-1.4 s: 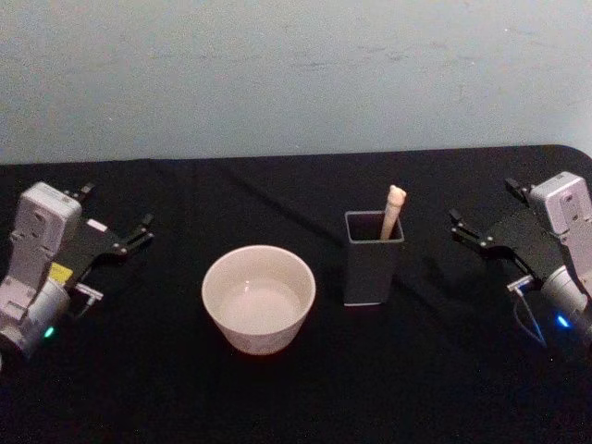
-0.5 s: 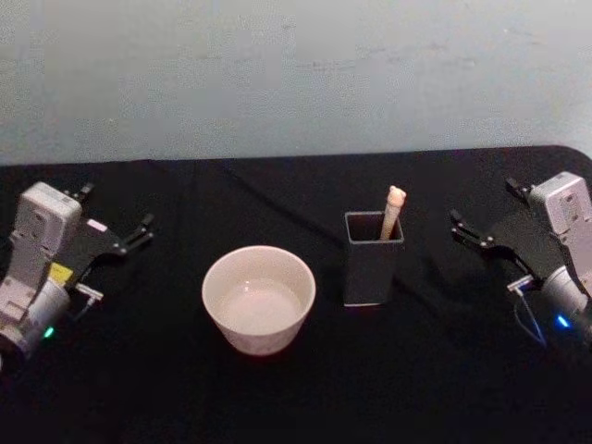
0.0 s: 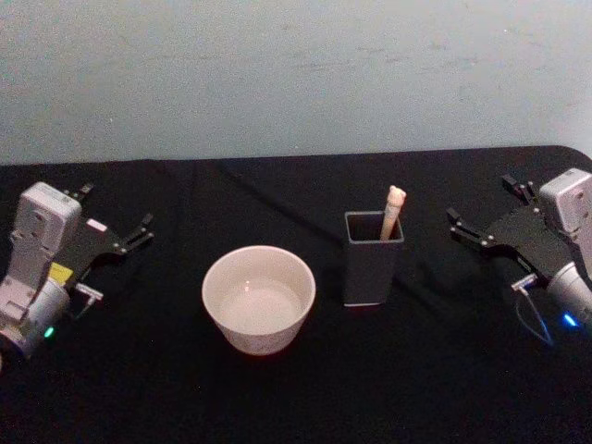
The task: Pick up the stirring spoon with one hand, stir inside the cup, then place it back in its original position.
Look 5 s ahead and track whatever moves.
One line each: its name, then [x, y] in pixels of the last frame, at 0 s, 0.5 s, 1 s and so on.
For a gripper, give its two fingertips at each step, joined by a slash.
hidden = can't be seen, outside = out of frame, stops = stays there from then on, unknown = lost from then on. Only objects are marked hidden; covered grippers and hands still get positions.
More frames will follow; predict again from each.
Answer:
metal spoon with cream handle: [383, 240] [383, 240] [383, 240] [383, 240] [383, 240] [383, 240] [384, 240] [386, 240] [387, 230] [391, 186] [362, 143]
robot's right gripper: [454, 214]/[506, 182] [423, 232]/[471, 195] [389, 216]/[435, 181] [379, 208]/[423, 180] [376, 210]/[419, 183] [378, 208]/[417, 184] [388, 202]/[407, 190] [394, 200]/[404, 194] [395, 194]/[405, 188] [408, 139]/[419, 134] [384, 85]/[395, 80]

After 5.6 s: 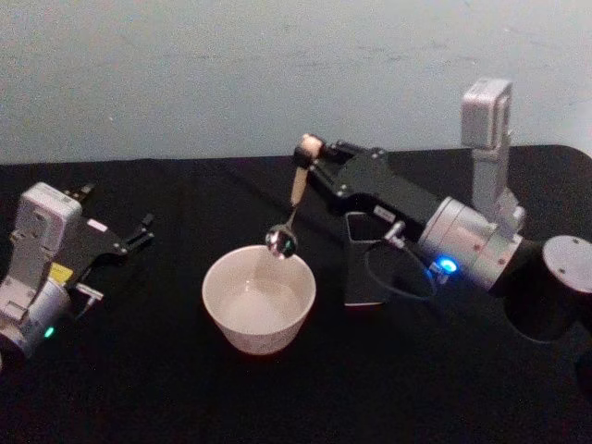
metal spoon with cream handle: [294, 198] [273, 247] [261, 256] [252, 256] [258, 256] [287, 257] [266, 288] [255, 272] [272, 265] [285, 263] [269, 286]
robot's right gripper: [301, 154]/[310, 146] [269, 207]/[278, 197] [248, 247]/[256, 235] [229, 242]/[237, 231] [252, 210]/[260, 201] [280, 219]/[288, 209] [258, 253]/[265, 241] [243, 231]/[251, 220] [265, 213]/[273, 203] [280, 228]/[288, 218] [262, 253]/[270, 241]

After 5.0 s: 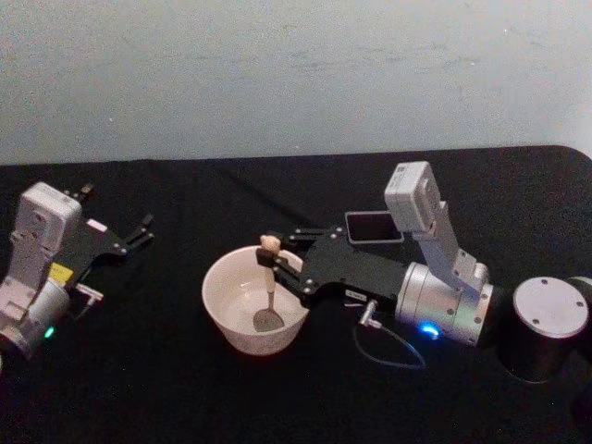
metal spoon with cream handle: [269, 286] [240, 280] [261, 244] [282, 248] [270, 279] [248, 287] [255, 276] [263, 265] [274, 248] [310, 201] [360, 162]
robot's right gripper: [262, 253]/[270, 241] [233, 244]/[240, 233] [253, 205]/[261, 196] [280, 210]/[289, 201] [261, 249]/[269, 237] [234, 247]/[241, 236] [251, 214]/[259, 204] [267, 224]/[275, 214] [271, 208]/[279, 199] [320, 152]/[330, 145] [385, 106]/[395, 101]

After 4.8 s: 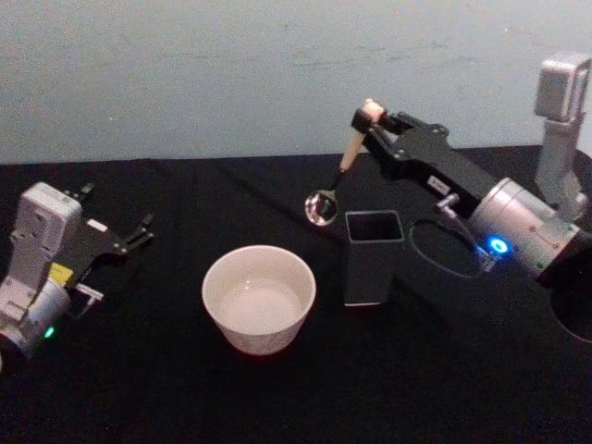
metal spoon with cream handle: [344, 165] [383, 158] [387, 183] [381, 207] [376, 231] [375, 236] [375, 237] [376, 238] [381, 240] stops
robot's right gripper: [366, 114]/[376, 109] [406, 111]/[416, 106] [404, 137]/[414, 132] [389, 168]/[399, 163] [385, 190]/[395, 185] [385, 197]/[395, 192] [386, 197]/[395, 192] [384, 196]/[396, 190] [373, 201]/[405, 185] [368, 204]/[411, 182] [406, 131]/[464, 109]

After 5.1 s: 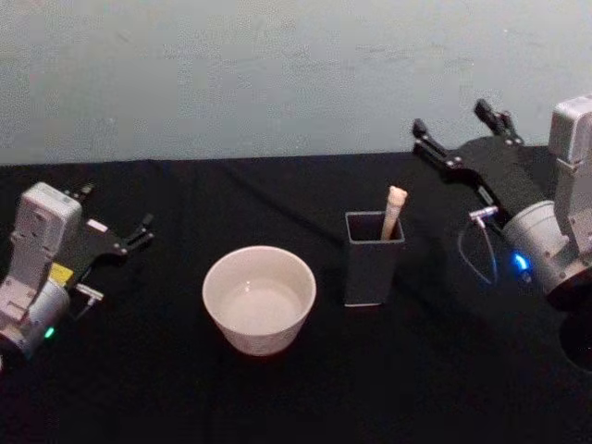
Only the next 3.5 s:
robot's right gripper: [422, 127]/[482, 109] [434, 205]/[489, 194] stops

